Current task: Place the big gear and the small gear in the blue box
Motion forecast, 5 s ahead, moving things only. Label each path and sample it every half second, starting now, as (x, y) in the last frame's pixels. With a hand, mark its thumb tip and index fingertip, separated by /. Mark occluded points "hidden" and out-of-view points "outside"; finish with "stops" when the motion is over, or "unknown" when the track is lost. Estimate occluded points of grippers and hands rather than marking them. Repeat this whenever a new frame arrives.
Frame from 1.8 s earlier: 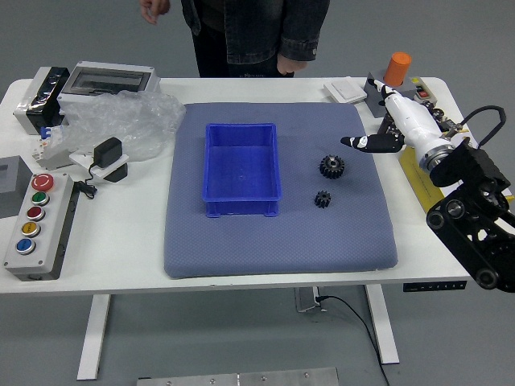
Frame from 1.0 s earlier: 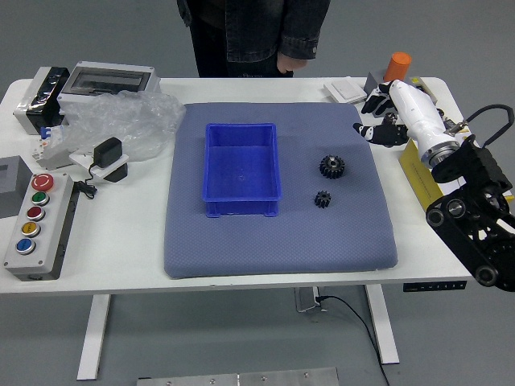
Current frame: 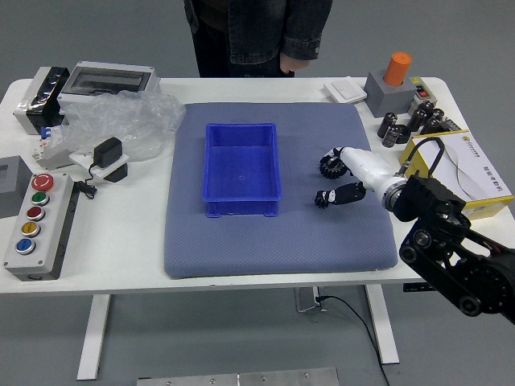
white and black robot hand: (318, 195)/(323, 161) (313, 203)/(315, 175) (312, 204)/(315, 179) (311, 206)/(316, 184) (313, 207)/(316, 189) (317, 206)/(316, 191) (319, 205)/(316, 192) (319, 204)/(316, 190) (321, 206)/(317, 191) (323, 206)/(319, 192) (323, 202)/(319, 187)
human hand on the left: outside (179, 10)/(185, 18) (177, 13)/(181, 22) (176, 16)/(178, 26) stops

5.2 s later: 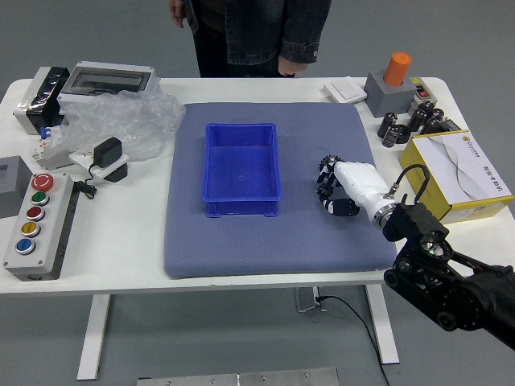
small black gear: (324, 191) (318, 162) (279, 139) (247, 159) (257, 176) (261, 183) stops
white and black robot hand: (323, 199)/(319, 184) (317, 170)/(313, 152) (278, 150)/(274, 129) (247, 171)/(241, 148) (245, 168)/(247, 140) (273, 162)/(280, 134) (305, 165)/(312, 139) (317, 169)/(325, 146) (322, 173)/(330, 150) (323, 175)/(332, 154) (322, 174)/(329, 155)
human hand on the left: (179, 18)/(182, 28) outside outside outside outside outside (152, 10)/(157, 18) (169, 17)/(169, 23) (178, 18)/(177, 24) (180, 21)/(178, 26) (180, 22)/(178, 26)

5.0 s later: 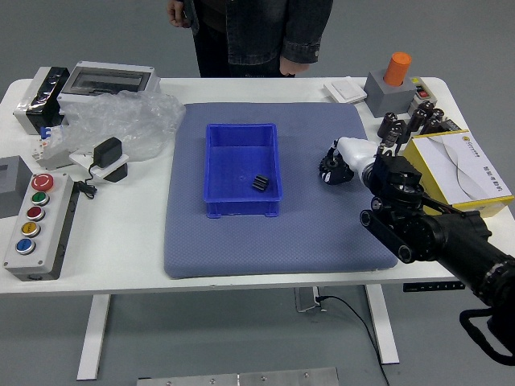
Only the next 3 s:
big black gear: (331, 166) (330, 164) (329, 152) (304, 126) (250, 127) (237, 151) (242, 182)
white and black robot hand: (322, 174)/(329, 155) (321, 172)/(328, 152) (319, 160)/(327, 140) (295, 137)/(302, 112) (244, 142)/(247, 110) (231, 162)/(235, 135) (229, 161)/(238, 117)

